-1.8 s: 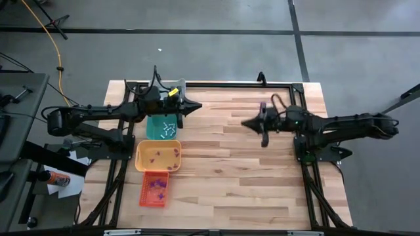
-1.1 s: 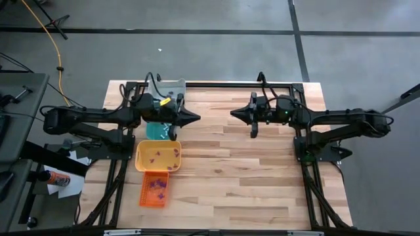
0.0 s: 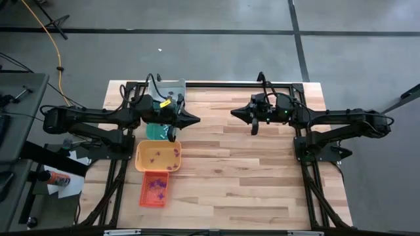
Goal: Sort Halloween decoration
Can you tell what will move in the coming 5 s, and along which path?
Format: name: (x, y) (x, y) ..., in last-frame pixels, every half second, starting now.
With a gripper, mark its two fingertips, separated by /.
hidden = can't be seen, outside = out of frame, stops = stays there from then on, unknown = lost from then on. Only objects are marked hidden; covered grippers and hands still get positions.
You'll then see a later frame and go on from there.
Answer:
small purple spider decoration: hidden hidden hidden hidden hidden hidden (234, 111) (232, 114) (231, 116) (231, 117) (228, 133)
robot's right gripper: (231, 112)/(231, 112) (242, 99)/(245, 97) (263, 101)/(270, 100) (261, 105)/(267, 104) (260, 104)/(260, 104) (245, 95)/(245, 95) (232, 114)/(232, 114) (232, 114)/(232, 114) (232, 115)/(232, 115) (233, 116)/(233, 116) (231, 125)/(231, 125)

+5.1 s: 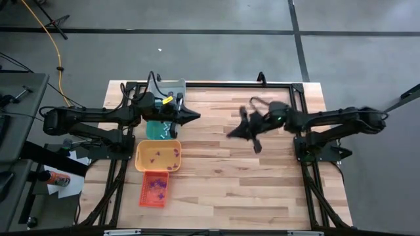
small purple spider decoration: (227, 136) (205, 179) (167, 183) (153, 183) (152, 181) stops
robot's left gripper: (200, 116)/(200, 116) (200, 117)/(200, 117) (195, 136)/(195, 136) (195, 136)/(195, 136) (195, 127)/(195, 127) (193, 109)/(193, 109) (193, 115)/(193, 115) (181, 125)/(181, 125) (171, 125)/(171, 125) (171, 132)/(171, 132) (172, 133)/(172, 133)
robot's right gripper: (228, 134)/(228, 134) (206, 178)/(206, 178) (164, 185)/(164, 185) (156, 182)/(156, 178) (180, 188)/(179, 181) (236, 166)/(236, 166) (248, 119)/(248, 119) (254, 103)/(254, 103) (257, 99)/(257, 99) (261, 102)/(261, 102) (260, 120)/(260, 120)

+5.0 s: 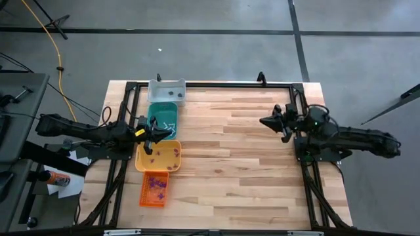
robot's left gripper: (172, 133)/(172, 133) (170, 133)/(170, 133) (169, 139)/(169, 139) (168, 137)/(168, 137) (165, 135)/(165, 135) (165, 135)/(165, 135) (165, 135)/(165, 135) (165, 135)/(165, 135) (165, 135)/(165, 135) (165, 135)/(165, 135) (128, 179)/(128, 179)
robot's right gripper: (260, 120)/(260, 120) (260, 131)/(260, 131) (258, 140)/(258, 140) (258, 141)/(258, 141) (262, 139)/(262, 139) (265, 140)/(265, 140) stops

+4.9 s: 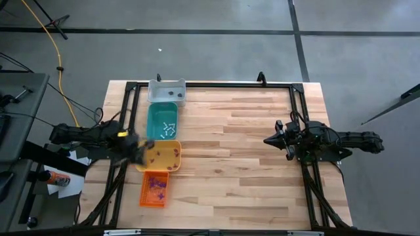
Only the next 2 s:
robot's left gripper: (150, 166)/(150, 166) (119, 182)/(119, 182) stops

